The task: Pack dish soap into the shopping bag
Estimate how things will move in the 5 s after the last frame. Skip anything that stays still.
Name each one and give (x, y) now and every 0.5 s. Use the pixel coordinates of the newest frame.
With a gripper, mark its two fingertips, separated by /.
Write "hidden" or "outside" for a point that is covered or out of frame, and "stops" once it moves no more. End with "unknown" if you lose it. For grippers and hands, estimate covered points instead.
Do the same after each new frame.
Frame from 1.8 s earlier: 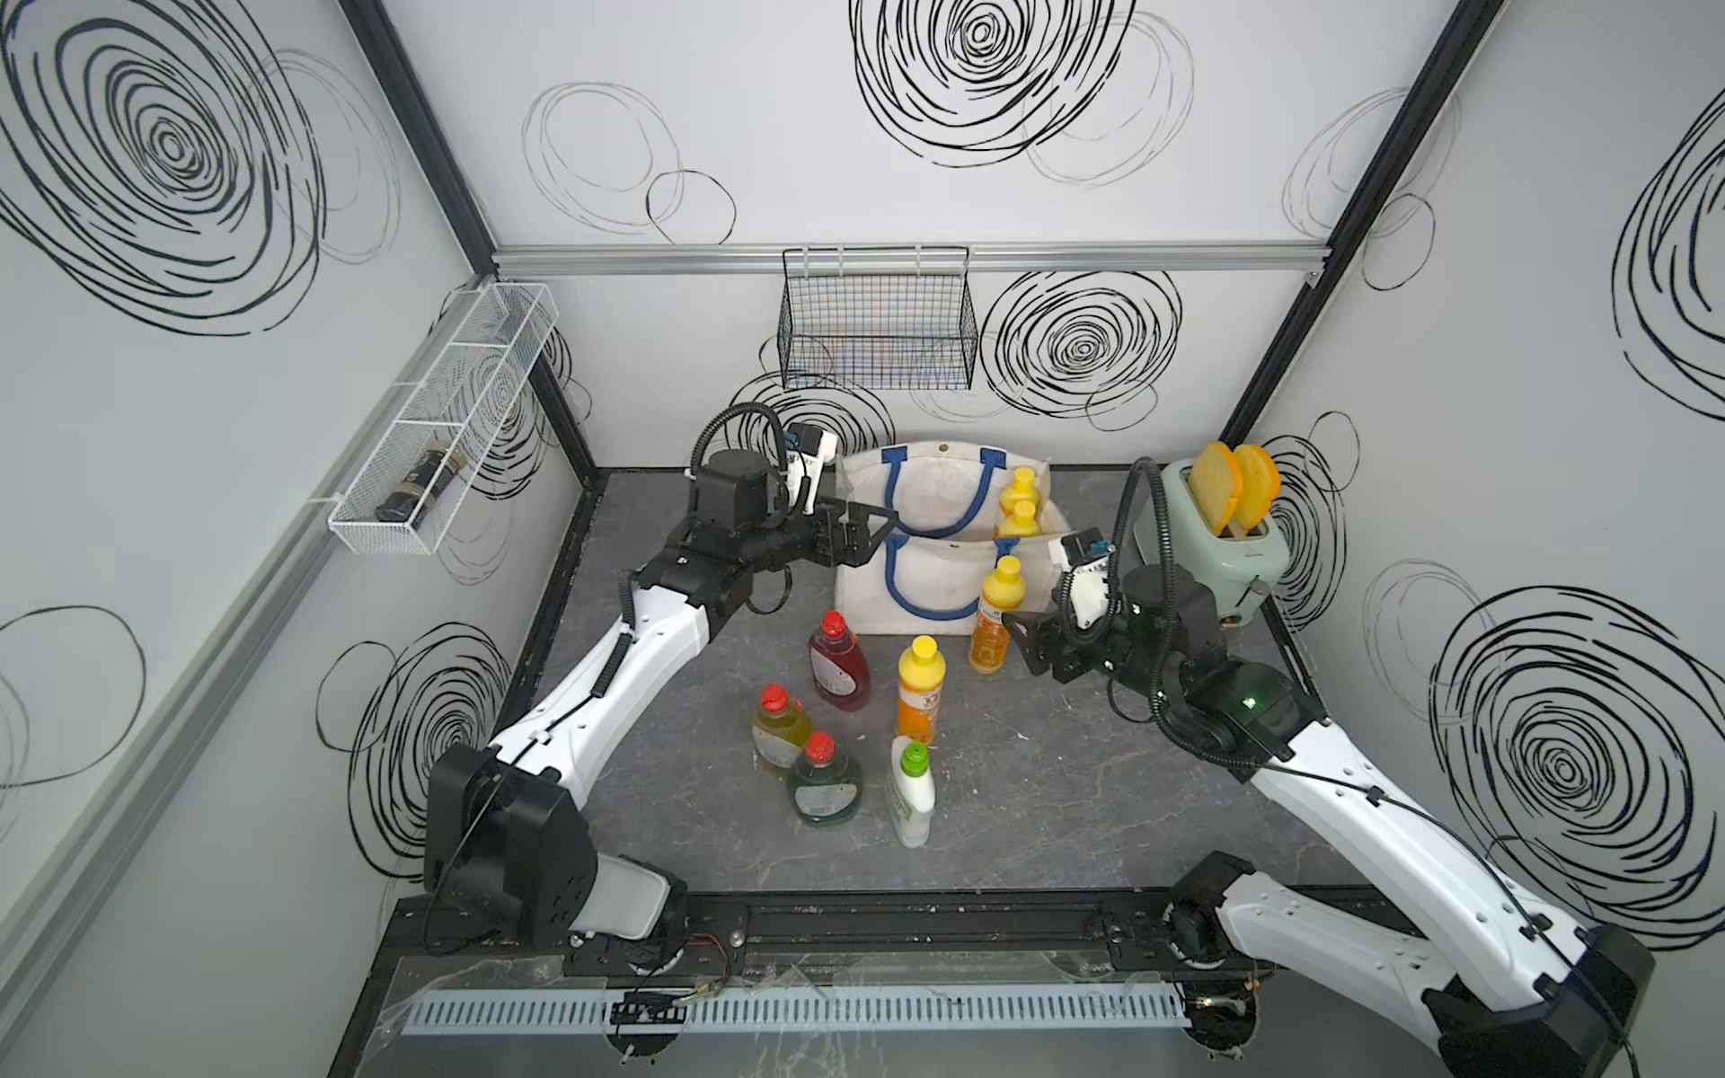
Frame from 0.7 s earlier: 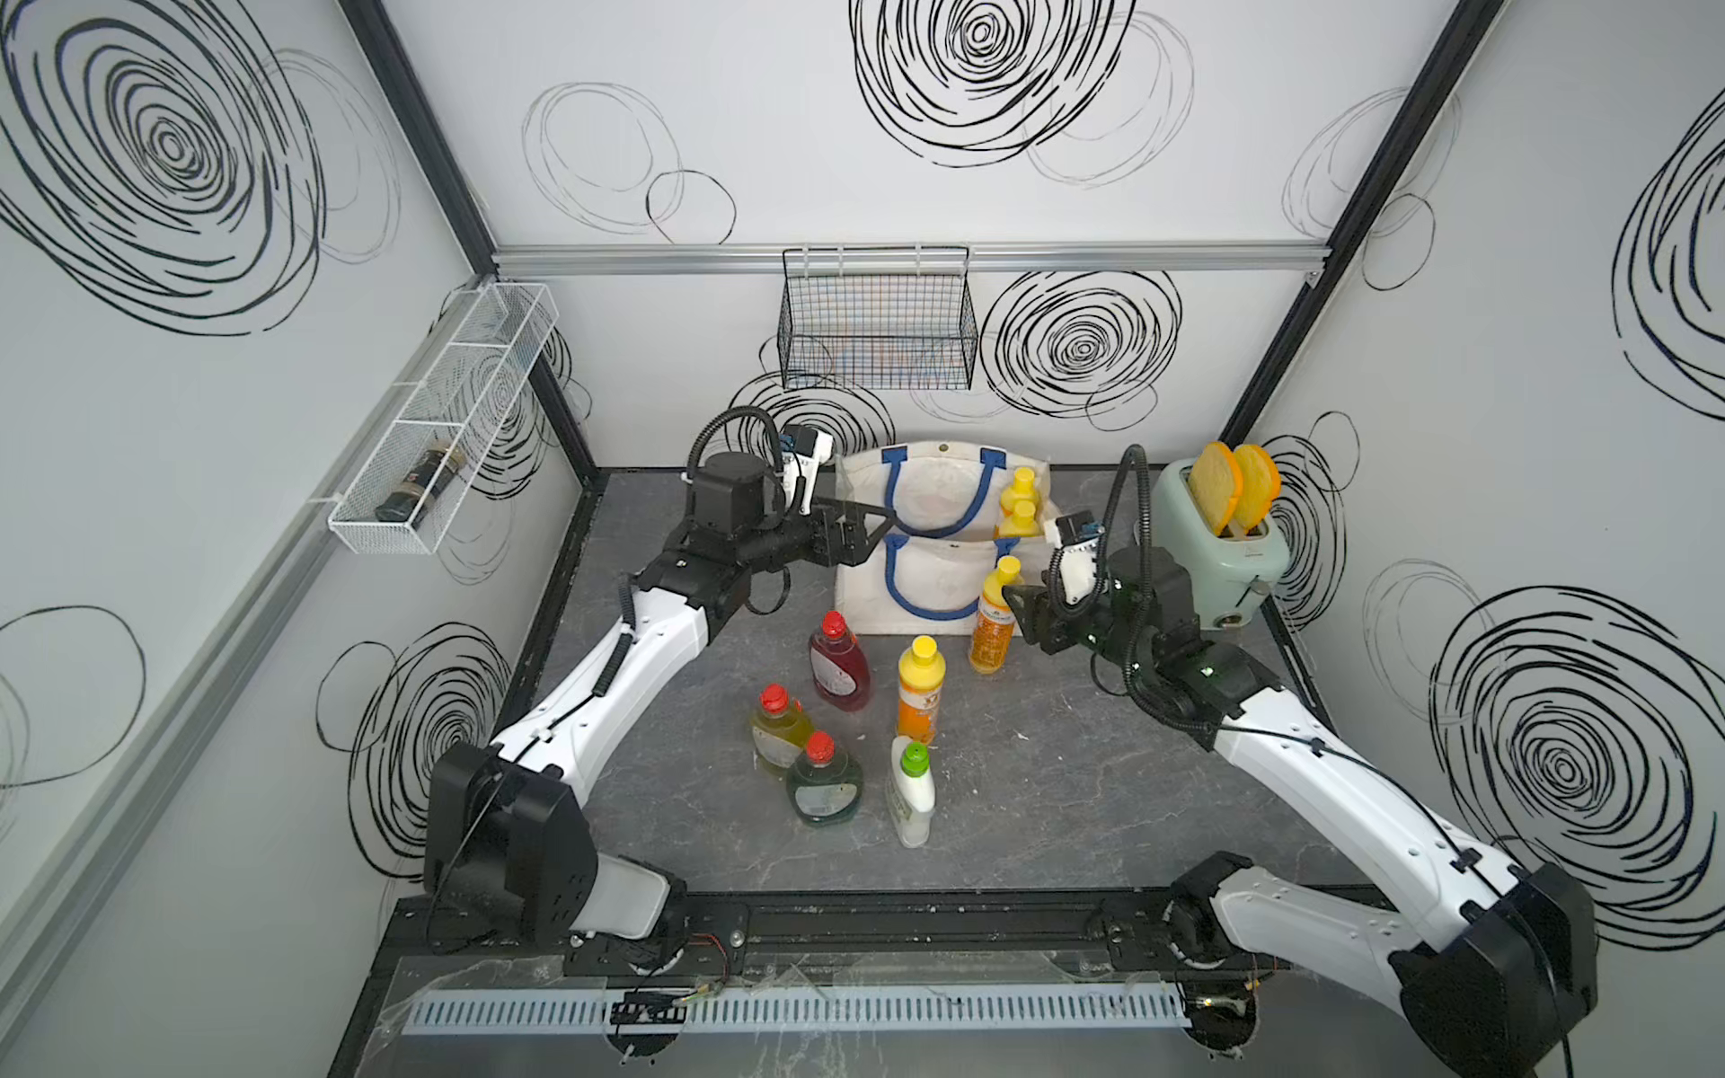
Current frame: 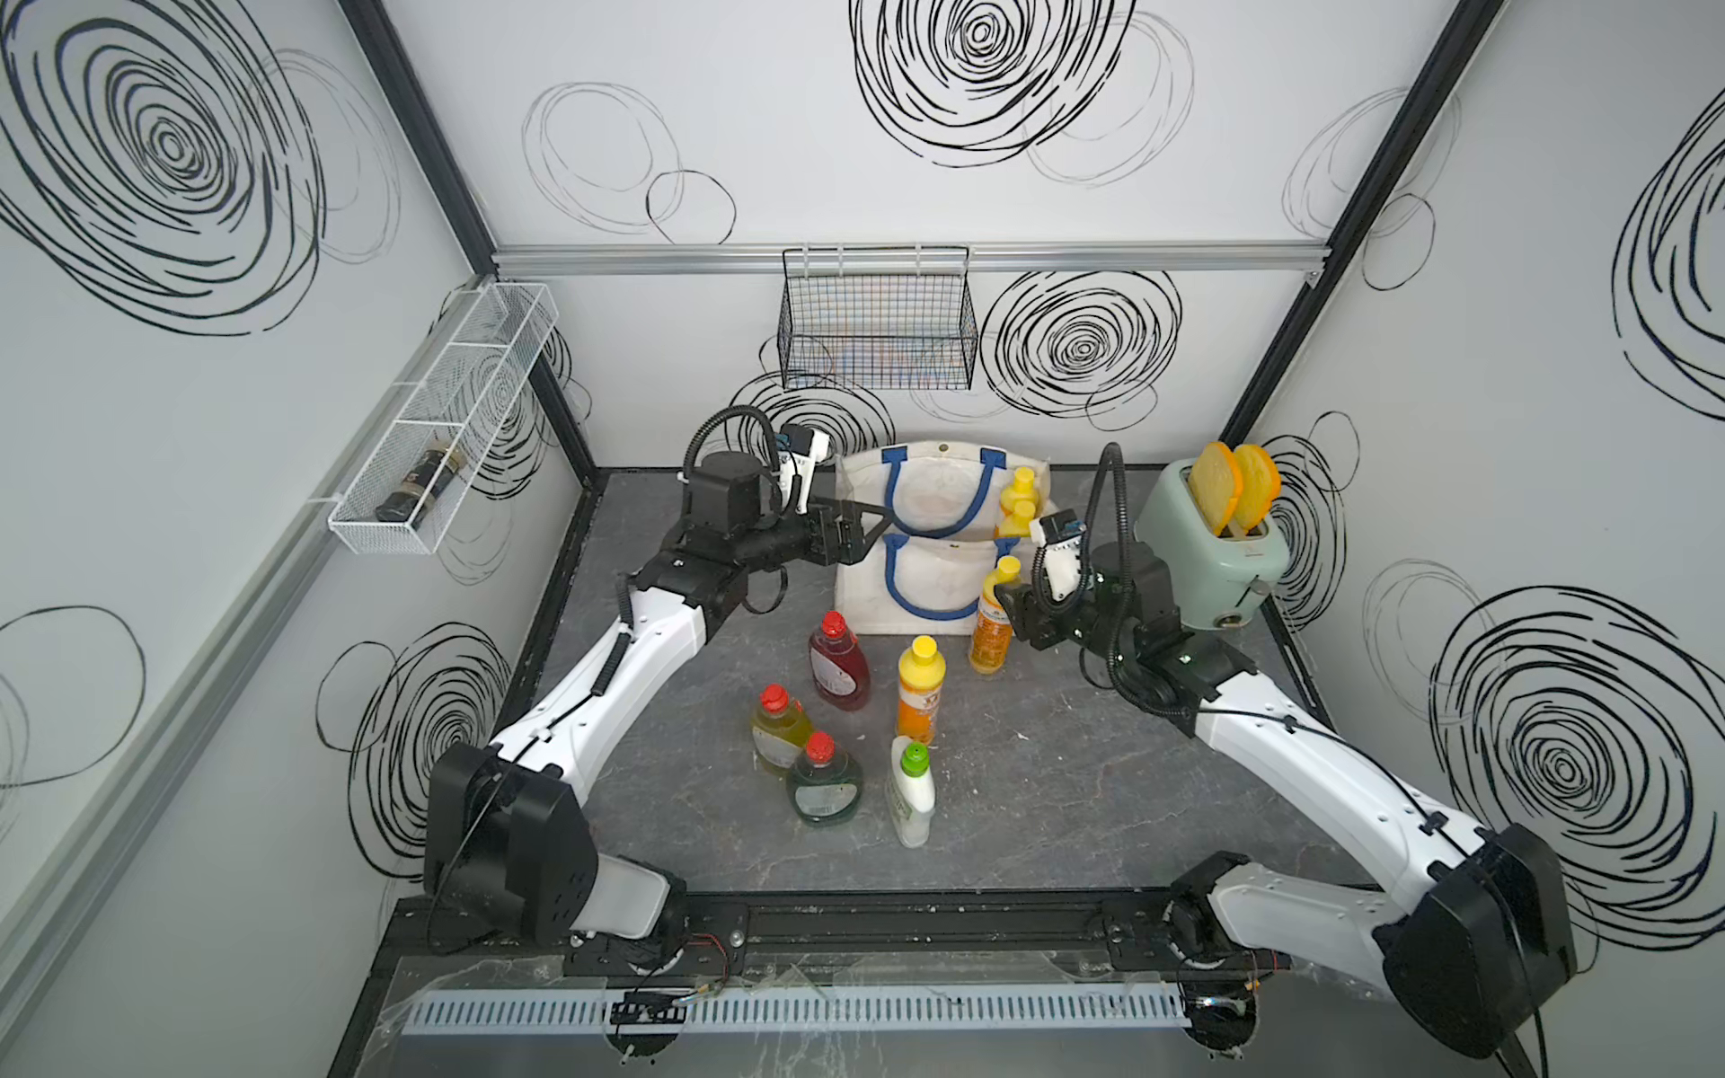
orange soap bottle with yellow cap: (995, 617) (995, 617) (995, 617) (995, 617) (993, 617) (992, 615) (990, 616) (991, 607) (992, 575) (992, 534) (985, 496)
right gripper: (992, 590)/(1019, 577) (989, 579)/(1019, 569) (994, 575)/(1021, 564) (995, 574)/(1020, 563) (990, 571)/(1017, 562) (987, 565)/(1014, 559) (985, 568)/(1012, 561) (985, 558)/(1012, 552) (987, 519)/(1013, 514) (983, 468)/(1012, 464) (975, 423)/(1004, 420)

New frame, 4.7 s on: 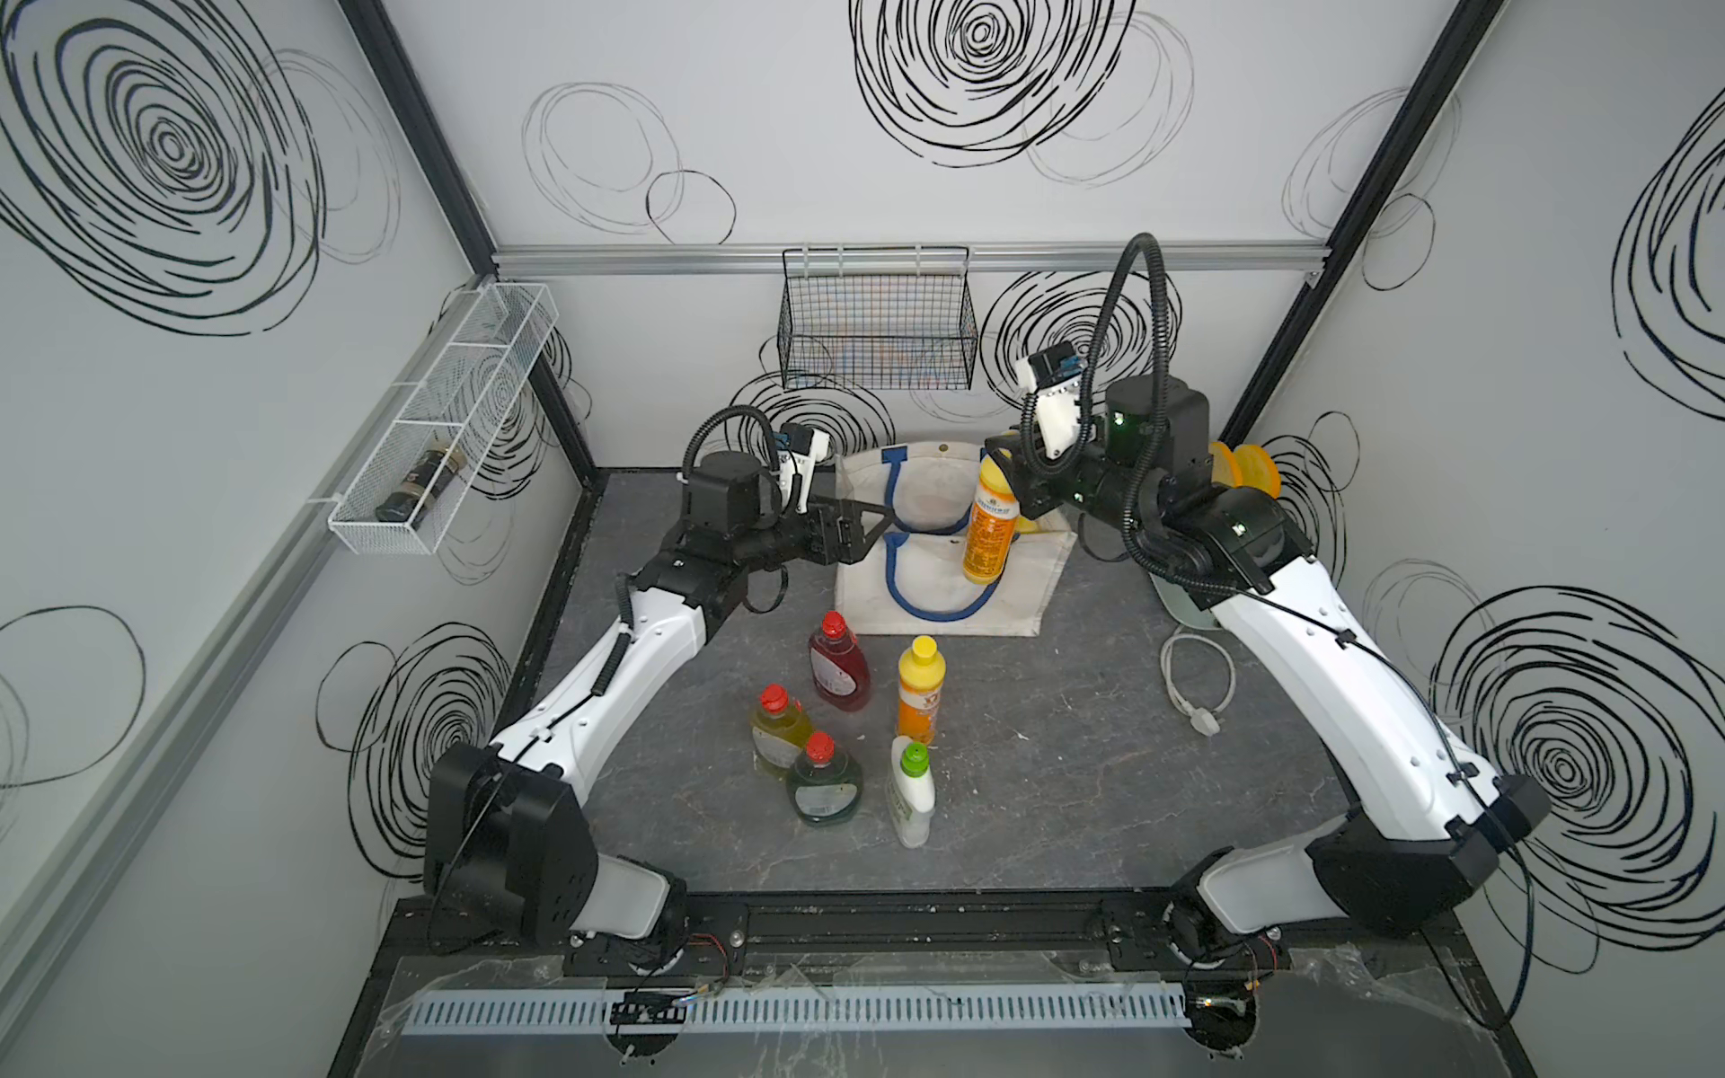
orange soap bottle with yellow cap: (992, 517) (981, 482) (982, 470) (989, 464) (992, 474) (987, 496) (984, 507) (983, 513) stops
right gripper: (981, 447)/(1011, 445) (970, 407)/(1000, 404) (972, 395)/(1001, 393) (981, 391)/(1008, 391) (984, 404)/(1011, 407) (973, 431)/(1003, 437) (974, 447)/(1001, 452) (975, 458)/(1002, 461) stops

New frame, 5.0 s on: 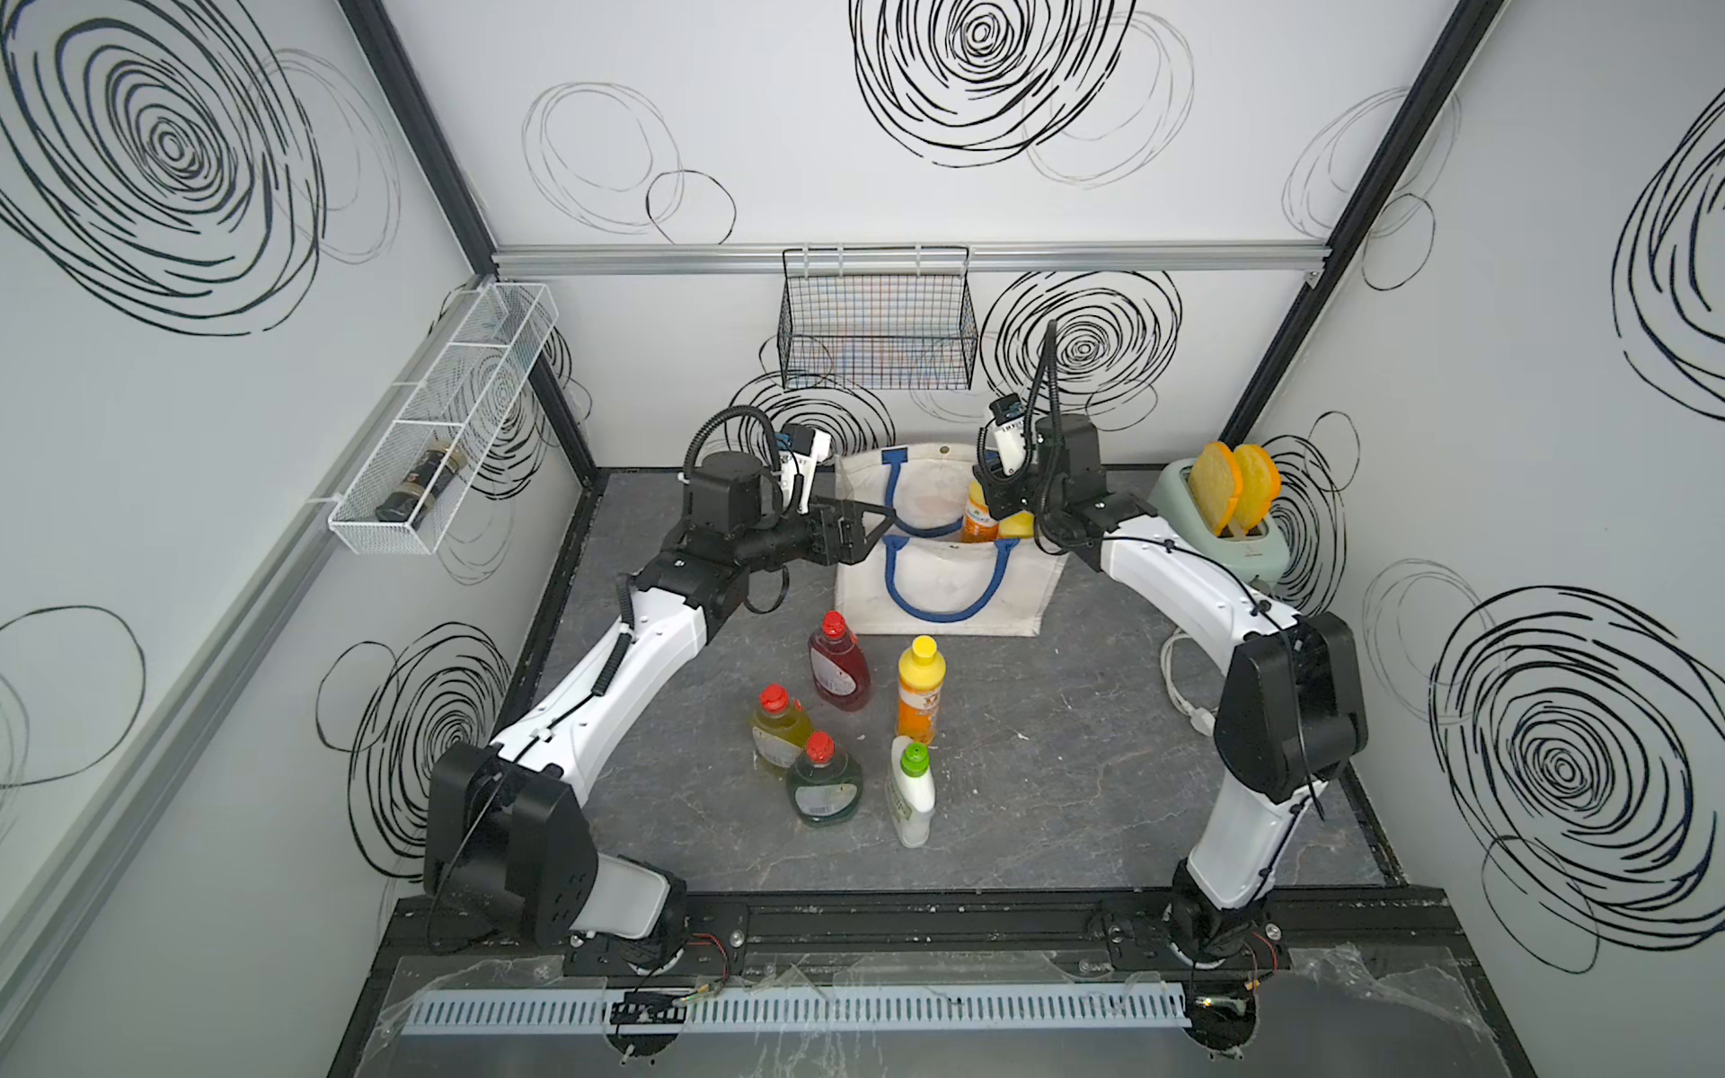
left gripper: (895, 512)/(892, 523) (895, 512)/(892, 523) (895, 512)/(893, 523) (899, 514)/(896, 525) (928, 537)/(925, 548) (897, 524)/(892, 537) stops
right gripper: (973, 472)/(1000, 474) (973, 469)/(1006, 474) (975, 466)/(1010, 471) (993, 441)/(1021, 444) (1015, 470)/(1036, 469) (963, 600)/(979, 590) (923, 652)/(943, 639) (915, 668)/(938, 655) (908, 668)/(935, 654) (907, 664)/(934, 646) (906, 659)/(933, 638)

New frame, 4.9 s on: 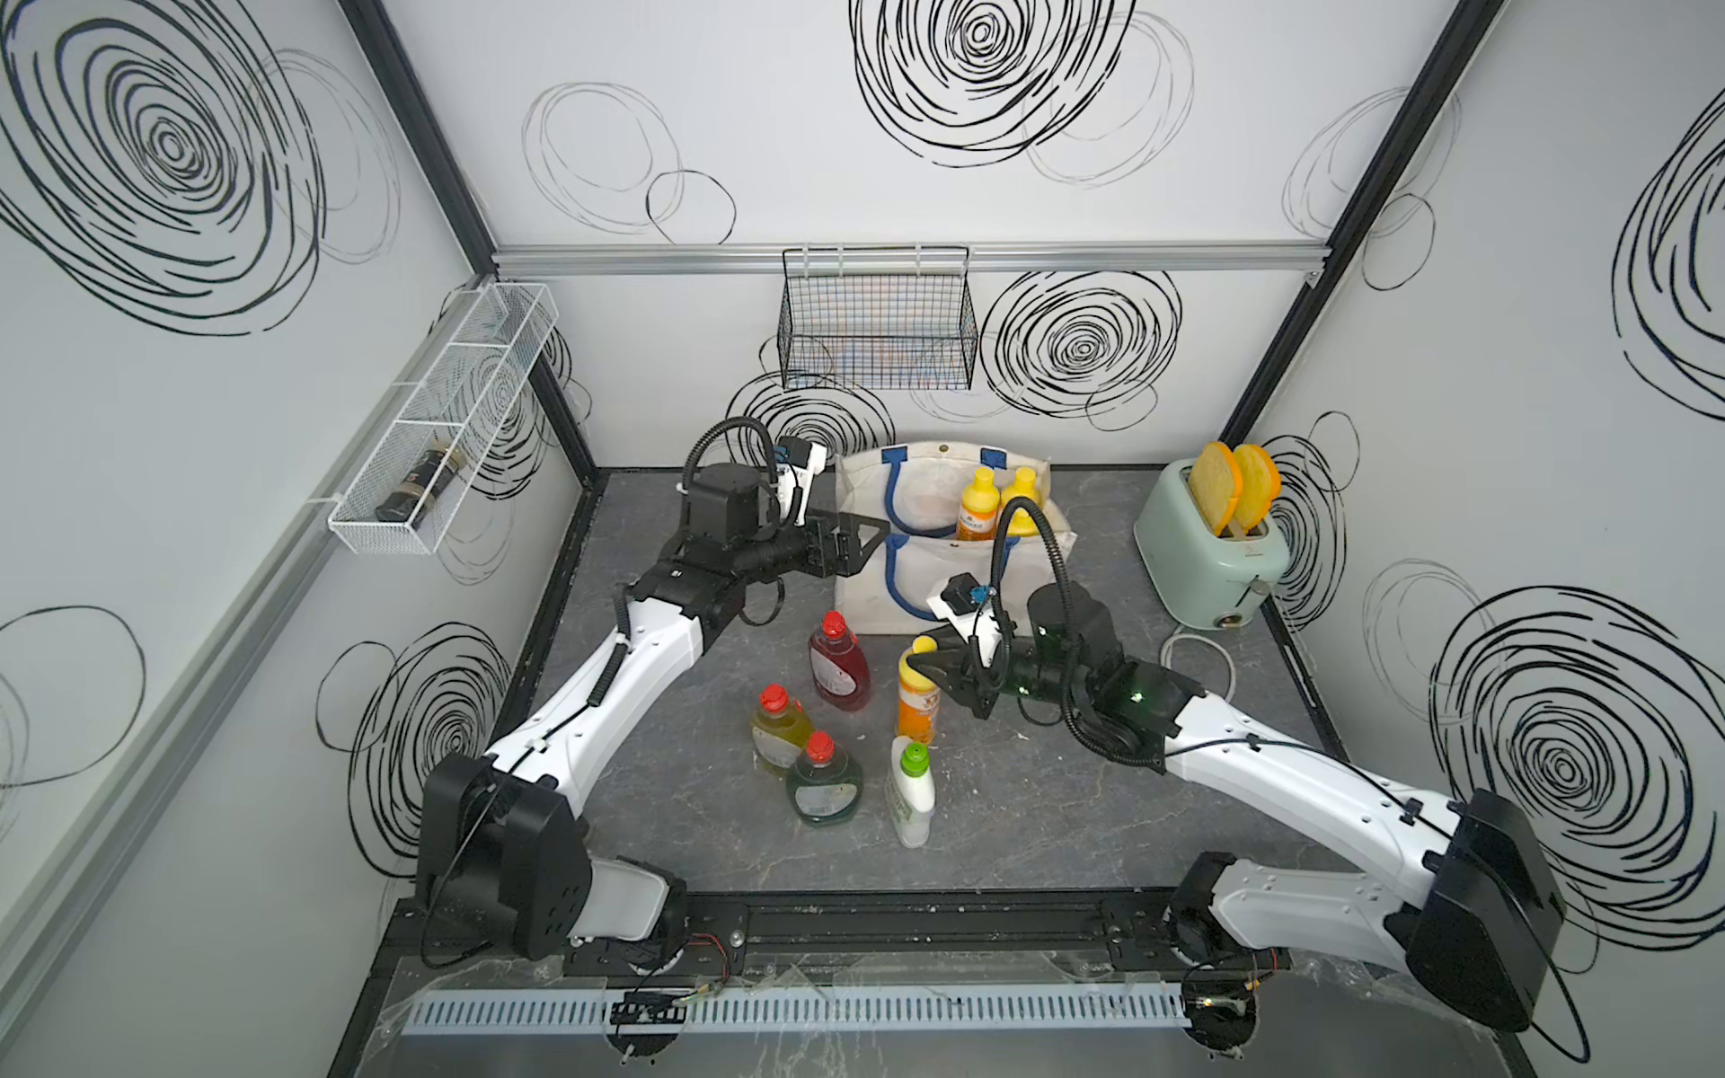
orange soap bottle with yellow cap: (919, 695) (923, 691) (940, 649) (965, 580) (979, 532) (985, 499) (991, 465) (998, 456) (993, 477) (987, 502) (983, 525)
right gripper: (906, 660)/(933, 639) (911, 653)/(938, 635) (929, 607)/(957, 590) (955, 537)/(984, 517) (969, 482)/(1000, 462) (976, 437)/(1008, 420) (982, 392)/(1017, 378) (988, 381)/(1023, 369) (987, 406)/(1020, 397) (983, 437)/(1014, 430) (978, 466)/(1008, 460)

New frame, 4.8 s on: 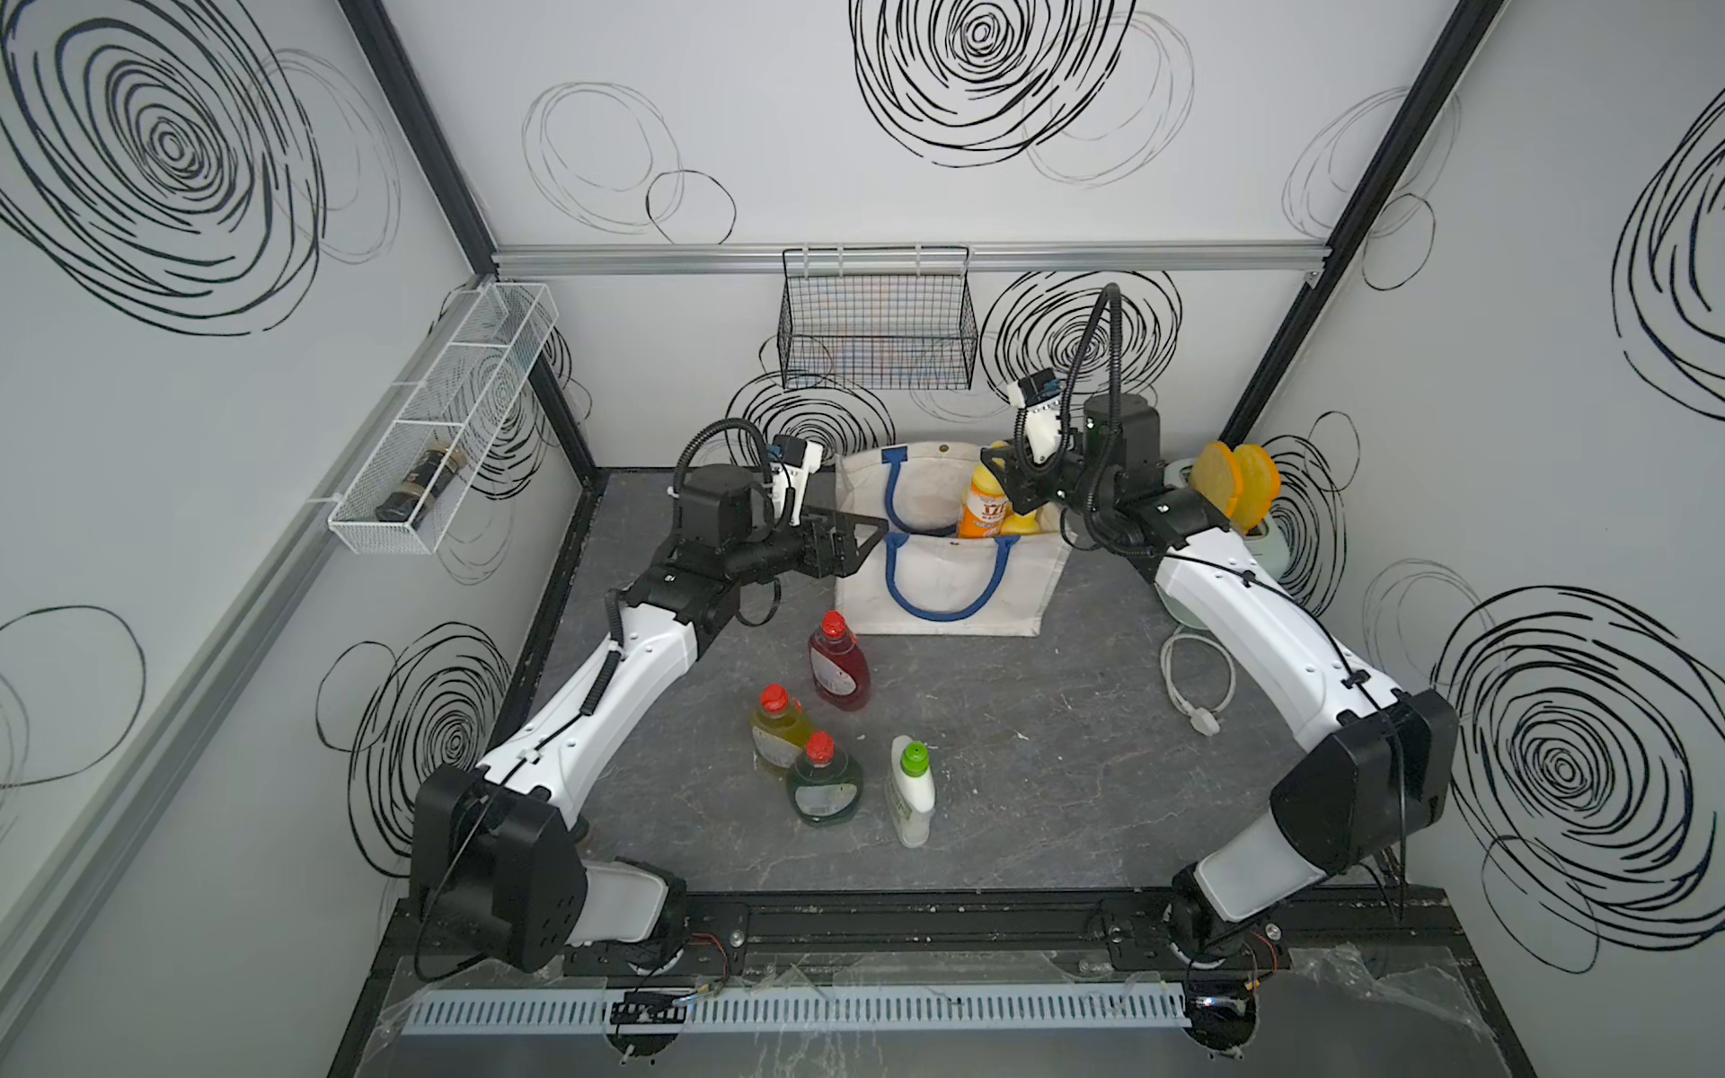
orange soap bottle with yellow cap: (984, 517) (982, 536) (980, 549) (978, 552) (978, 552) (978, 552) (978, 552) hidden (978, 552) stops
left gripper: (887, 523)/(884, 534) (887, 523)/(884, 534) (887, 523)/(884, 534) (887, 523)/(884, 534) (887, 523)/(884, 534) (886, 522)/(884, 533) (880, 515)/(877, 526) (837, 501)/(835, 512) (814, 498)/(811, 508) stops
right gripper: (981, 455)/(1011, 450) (974, 481)/(1003, 476) (972, 498)/(1001, 492) (973, 506)/(1004, 497) (973, 507)/(1006, 497) (974, 503)/(1008, 494) (968, 497)/(997, 486) (920, 536)/(948, 524) (871, 614)/(899, 600) (843, 641)/(871, 626) (830, 638)/(857, 620)

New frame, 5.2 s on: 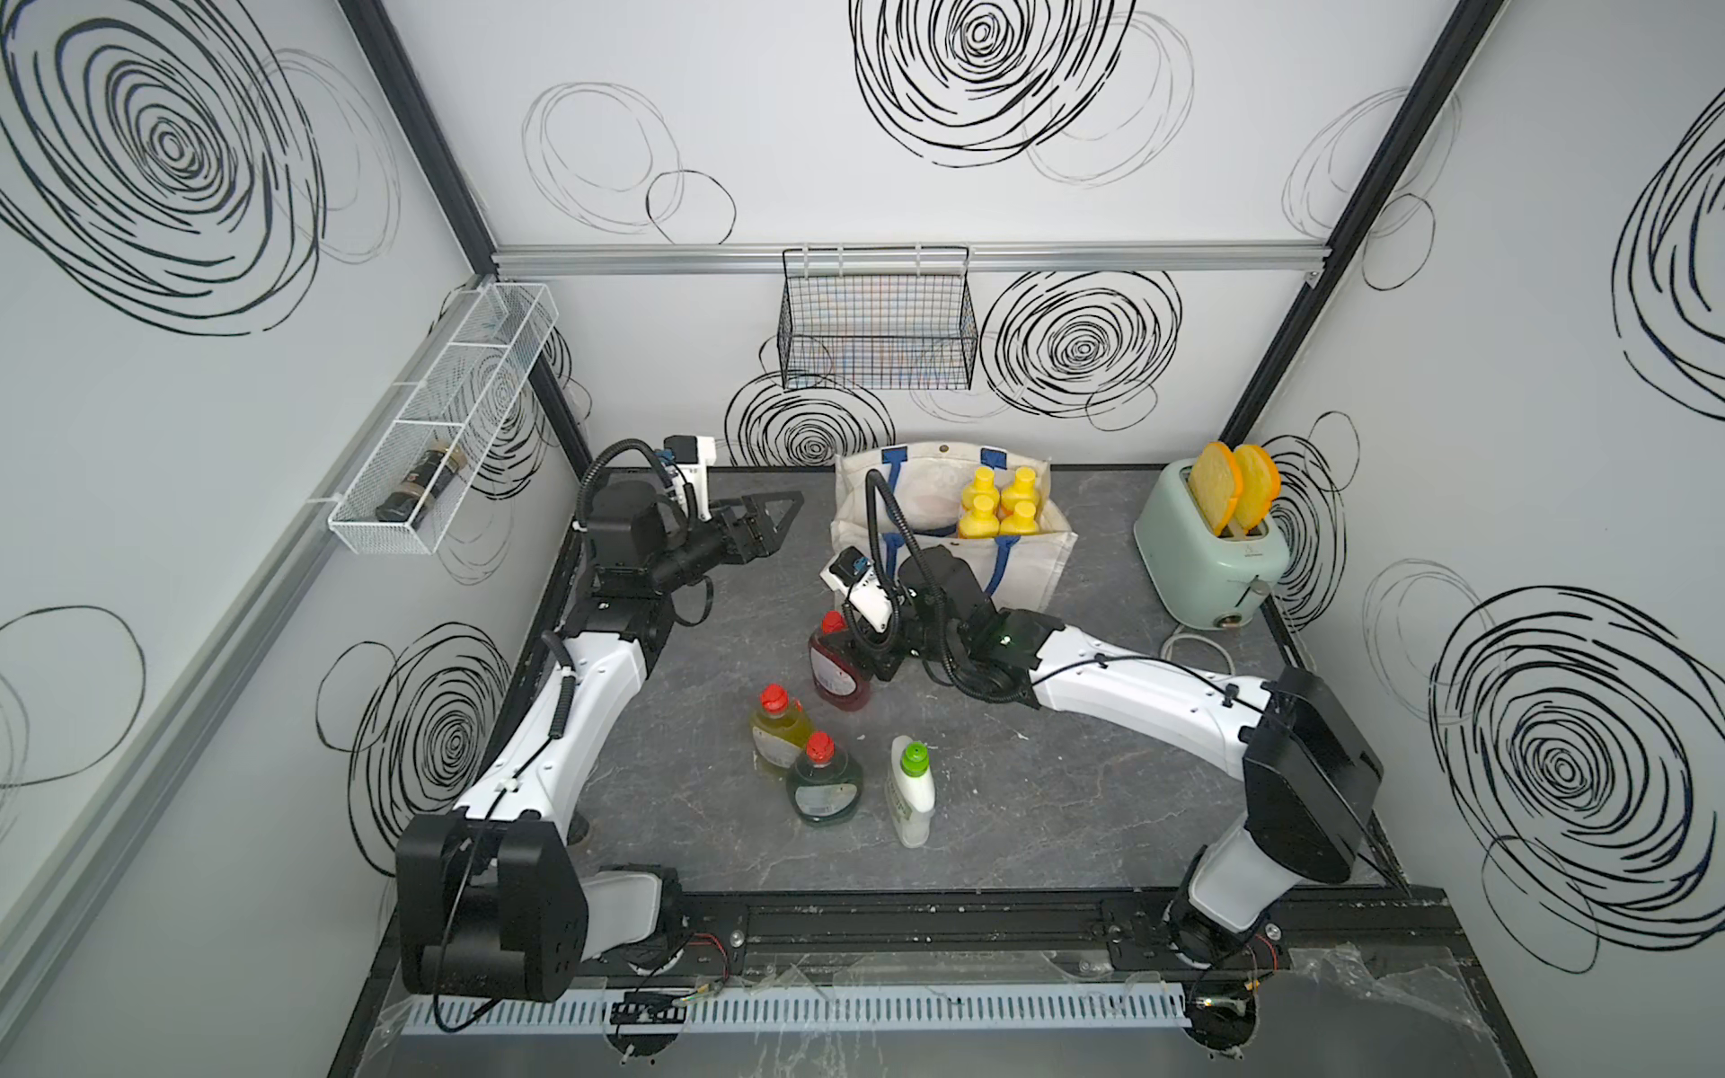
red soap bottle: (838, 663) (838, 663) (842, 659) (855, 649) (872, 613) (887, 558) (908, 508) (929, 471) (940, 464) (941, 472) (944, 494)
left gripper: (801, 496)/(798, 507) (801, 496)/(798, 507) (806, 498)/(803, 509) (816, 501)/(813, 512) (829, 508)/(825, 519) (846, 515)/(841, 526) (851, 518)/(847, 529) stops
right gripper: (827, 636)/(854, 617) (825, 631)/(852, 614) (827, 623)/(852, 609) (838, 607)/(862, 595) (856, 565)/(882, 555) (871, 515)/(898, 501) (890, 457)/(919, 445) (908, 413)/(938, 405) (922, 406)/(951, 402) (930, 416)/(957, 415) (931, 443)/(958, 443)

